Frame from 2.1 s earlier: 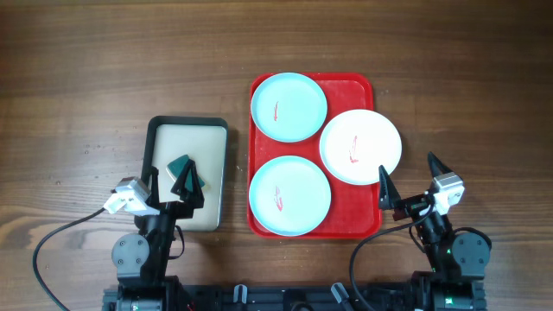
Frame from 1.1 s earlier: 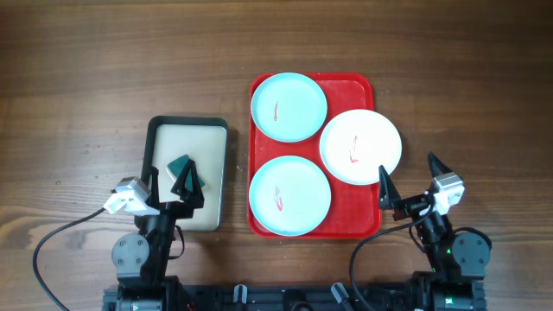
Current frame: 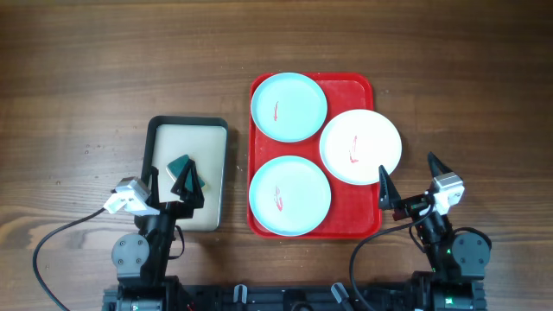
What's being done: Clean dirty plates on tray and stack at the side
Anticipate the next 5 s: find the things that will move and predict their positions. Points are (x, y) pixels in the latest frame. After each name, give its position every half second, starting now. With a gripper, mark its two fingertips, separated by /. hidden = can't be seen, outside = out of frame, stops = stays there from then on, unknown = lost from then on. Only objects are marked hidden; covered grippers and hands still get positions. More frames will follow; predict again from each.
light blue plate: (289, 195) (289, 195) (289, 195) (289, 195) (289, 195) (289, 195) (289, 195) (289, 195) (289, 195) (289, 193) (288, 184)
green and yellow sponge: (187, 176) (187, 176) (187, 176) (187, 176) (187, 178) (189, 182) (192, 184) (194, 189) (202, 187) (230, 178) (278, 175)
black basin of soapy water: (183, 174) (183, 174) (183, 174) (183, 174) (183, 176) (183, 179) (183, 179) (183, 183) (183, 187) stops
robot's left gripper: (155, 167)/(189, 162) (155, 167)/(189, 162) (163, 161)/(199, 163) (161, 150)/(199, 137) (182, 186)/(195, 176) (175, 188)/(192, 177) (184, 173)/(200, 165) (190, 194)/(198, 191) (197, 197)/(197, 197) (229, 167)/(229, 167) (276, 177)/(276, 177)
robot's right gripper: (382, 166)/(427, 154) (382, 166)/(427, 154) (380, 167)/(419, 154) (378, 147)/(415, 145) (333, 180)/(354, 180) (331, 177)/(352, 178) (332, 176)/(355, 178) (326, 194)/(347, 193) (325, 196)/(344, 196) (323, 185)/(324, 185) (325, 182)/(325, 182)

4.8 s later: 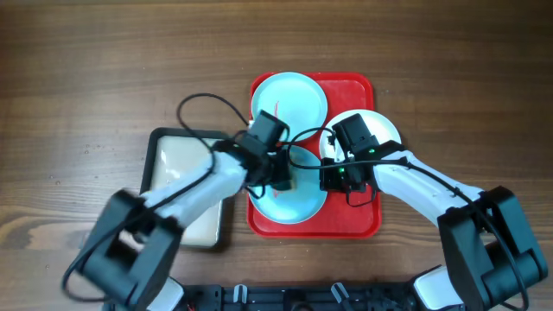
light blue plate: (288, 185) (289, 183) (288, 181) (289, 176) (291, 182) (302, 190) (314, 175) (306, 167) (297, 158) (289, 149) (320, 151)
light blue plate: (289, 107) (288, 106) (288, 106) (290, 111) (283, 131) (288, 127) stops
green and yellow sponge: (282, 175) (273, 175) (260, 187) (290, 174) (244, 188) (186, 194) (190, 200) stops
robot's left gripper: (283, 172)/(284, 172) (275, 174)/(275, 174) (257, 190)/(257, 190) (310, 173)/(310, 173) (255, 177)/(255, 177) (181, 193)/(186, 190) (171, 189)/(210, 167) stops
robot's right gripper: (324, 183)/(324, 183) (325, 182)/(325, 182) (324, 182)/(325, 182) (327, 181)/(327, 181) (325, 181)/(325, 181) (353, 197)/(353, 197) (356, 167)/(357, 167) (327, 154)/(327, 154) (319, 151)/(319, 151) (319, 148)/(319, 148) (341, 155)/(341, 155)

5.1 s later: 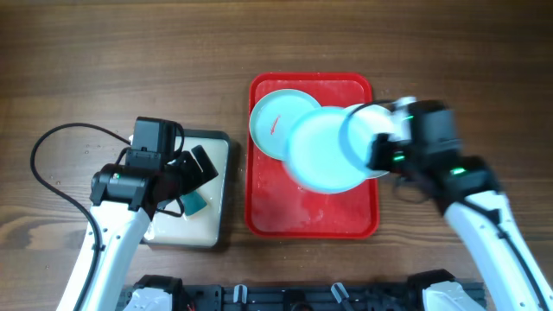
light blue plate: (328, 149) (458, 149) (451, 149) stops
light blue plate: (288, 124) (288, 124) (288, 124) (288, 124) (288, 112) stops
white plate: (365, 141) (365, 141) (365, 141) (365, 141) (365, 141) (365, 141) (362, 139) (347, 152) (330, 167) (312, 183) (308, 186)
robot's left gripper: (172, 188)/(210, 166) (172, 188)/(210, 166) (172, 188)/(210, 166) (172, 188)/(210, 166) (172, 188)/(210, 166) (172, 188)/(210, 166) (172, 188)/(210, 166) (172, 188)/(210, 166) (174, 189)/(203, 171) (195, 204)/(204, 198) (189, 187)/(189, 187)
robot's right gripper: (375, 145)/(376, 145) (488, 175)/(488, 176) (374, 136)/(390, 138) (306, 165)/(308, 165) (299, 157)/(299, 157) (365, 115)/(383, 113) (398, 139)/(399, 140) (347, 179)/(348, 179) (341, 156)/(354, 156) (343, 161)/(357, 160) (344, 161)/(357, 161)

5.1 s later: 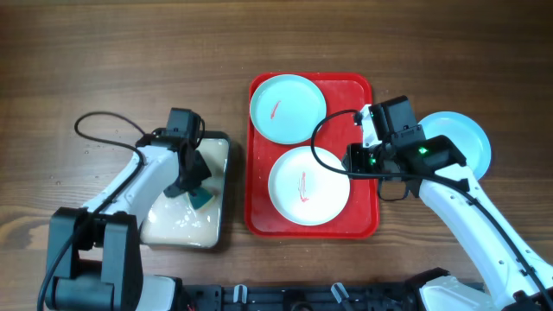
light blue plate: (288, 109) (288, 109) (288, 109) (288, 109) (288, 107) (287, 106) (286, 101) stops
white plate: (308, 186) (308, 186) (308, 186) (308, 186) (304, 181) (302, 179) (303, 177) (301, 174) stops
green and yellow sponge: (198, 194) (198, 193) (196, 195) (211, 172) (280, 173) (288, 180) (313, 189) (272, 183) (260, 180) (247, 177) (209, 182)
robot's left gripper: (189, 183)/(189, 183) (204, 195)/(210, 191) (188, 193)/(204, 186) (193, 187)/(193, 187) (284, 160)/(284, 160) (270, 173)/(270, 173) (320, 193)/(320, 193) (278, 177)/(278, 177) (312, 187)/(312, 187) (265, 169)/(265, 169) (196, 188)/(198, 187)
robot's right gripper: (344, 161)/(357, 161) (343, 161)/(357, 161) (343, 163)/(359, 162) (349, 166)/(363, 166) (338, 177)/(339, 177) (336, 177)/(337, 177) (339, 179)/(339, 179) (338, 179)/(338, 179) (338, 179)/(338, 179) (337, 179)/(338, 179) (336, 174)/(336, 174)

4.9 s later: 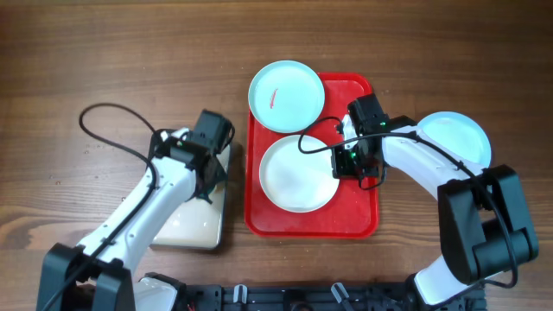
white plate: (299, 174) (313, 163) (320, 160) (321, 161) (308, 157) (315, 148) (312, 145) (313, 141) (328, 147) (441, 140) (451, 148)
green and yellow sponge: (210, 181) (203, 193) (200, 198) stops
robot's left gripper: (198, 180)/(198, 180) (188, 174)/(229, 157) (189, 167)/(231, 148) stops
robot's right gripper: (336, 174)/(336, 174) (353, 161)/(353, 161) (362, 156)/(362, 156) (364, 153)/(364, 153) (347, 148)/(347, 148) (355, 138)/(356, 138) (345, 143)/(346, 143) (347, 139)/(347, 139) (338, 144)/(339, 144) (498, 153)/(498, 153) (453, 125)/(466, 137)

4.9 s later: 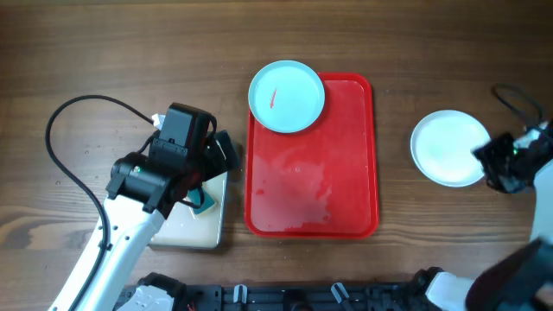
light blue plate: (286, 97) (286, 97) (291, 117) (312, 165) stops
robot's left gripper: (190, 167)/(231, 149) (189, 167)/(231, 149) (189, 167)/(231, 149) (189, 167)/(231, 149) (191, 165)/(232, 146) (178, 204)/(209, 179) (189, 194)/(218, 177) (194, 181)/(194, 181) (193, 199)/(207, 192) (197, 196)/(210, 189) (200, 201)/(200, 201)
robot's right gripper: (472, 153)/(483, 168) (321, 97)/(340, 94) (327, 112)/(327, 112) (351, 164)/(352, 164) (353, 151)/(371, 151) (354, 156)/(373, 155) stops

